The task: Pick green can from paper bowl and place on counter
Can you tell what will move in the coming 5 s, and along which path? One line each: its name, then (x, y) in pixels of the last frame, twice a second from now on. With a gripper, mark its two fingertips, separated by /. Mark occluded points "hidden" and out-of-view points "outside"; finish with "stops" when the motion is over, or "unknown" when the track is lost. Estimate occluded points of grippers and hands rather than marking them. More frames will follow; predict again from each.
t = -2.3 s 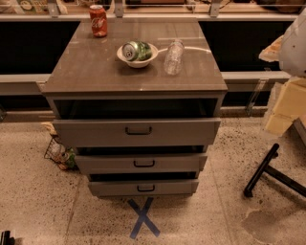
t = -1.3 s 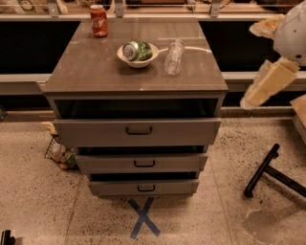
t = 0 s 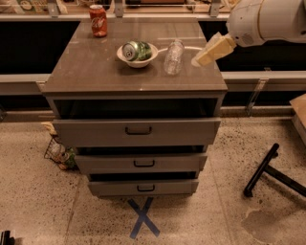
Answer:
green can: (137, 51) (137, 51) (137, 51) (137, 51) (137, 51) (137, 51) (137, 51) (135, 50) (134, 50) (132, 53) (129, 55)
robot gripper with yellow fingers: (194, 64)/(220, 0) (186, 64)/(207, 0) (183, 62)/(199, 0) (180, 58)/(193, 0) (173, 52)/(185, 0) (167, 46)/(177, 0) (159, 47)/(167, 0) (152, 50)/(156, 0) (144, 53)/(145, 0) (140, 59)/(139, 8) (135, 65)/(132, 16)

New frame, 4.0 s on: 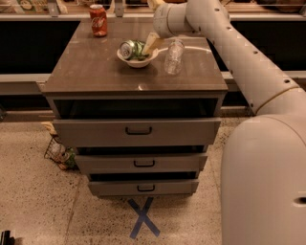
green can: (134, 50) (132, 53) (129, 55) (129, 54) (134, 44) (135, 47) (136, 50) (137, 50) (137, 47) (135, 42) (128, 31)
robot gripper with yellow fingers: (144, 53)/(145, 0) (140, 59)/(139, 8) (135, 65)/(132, 16) (132, 65)/(129, 24) (131, 53)/(131, 30) (133, 57)/(136, 28) (135, 61)/(141, 26) (136, 60)/(142, 29) (135, 56)/(139, 35) (133, 52)/(136, 32) (127, 42)/(130, 22)

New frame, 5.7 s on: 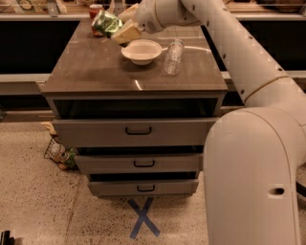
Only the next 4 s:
green can: (111, 28) (103, 45) (101, 62) (109, 67) (114, 68) (116, 66) stops
robot gripper with yellow fingers: (112, 40)/(115, 20) (104, 55)/(107, 36) (102, 71)/(103, 52) (111, 76)/(108, 56) (116, 77)/(112, 57) (118, 76)/(117, 50) (124, 77)/(127, 29) (139, 61)/(155, 17) (154, 44)/(184, 6)

